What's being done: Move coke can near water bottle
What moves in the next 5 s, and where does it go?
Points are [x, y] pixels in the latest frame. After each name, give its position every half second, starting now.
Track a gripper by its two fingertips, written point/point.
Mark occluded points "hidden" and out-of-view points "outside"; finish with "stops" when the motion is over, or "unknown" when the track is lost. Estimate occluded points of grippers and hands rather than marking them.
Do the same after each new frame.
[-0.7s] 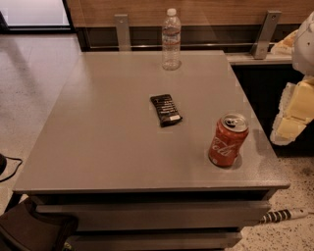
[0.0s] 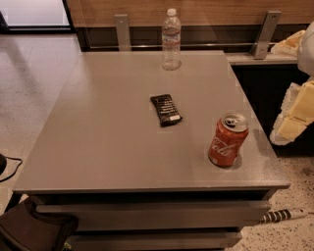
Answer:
red Coke can: [228, 140] [228, 140] [228, 140] [228, 140] [228, 140] [228, 139] [227, 136] [227, 133] [225, 134] [228, 128] [236, 103]
robot gripper: [272, 50]/[274, 141] [268, 61]/[268, 148] [264, 72]/[261, 155] [256, 82]/[253, 162] [246, 90]/[244, 164] [238, 98]/[234, 159] [229, 111]/[224, 145] [228, 113]/[222, 141] [226, 114]/[220, 142] [229, 108]/[223, 135] [237, 85]/[231, 107]

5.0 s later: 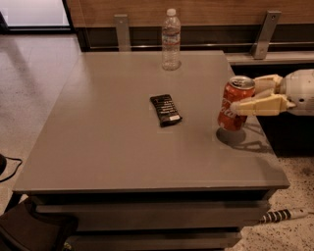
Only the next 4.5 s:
red Coke can: [236, 103] [234, 70] [226, 45] [218, 34] [212, 38] [207, 42] [201, 48] [196, 55] [194, 57] [193, 56]
robot gripper: [237, 85]/[231, 107] [234, 55]/[227, 70] [226, 33]/[220, 45] [218, 23]/[211, 34] [211, 28]/[205, 39] [204, 33]/[198, 44] [199, 39]/[193, 49] [194, 45]/[188, 55] [192, 47]/[186, 57] [192, 47]/[185, 56]

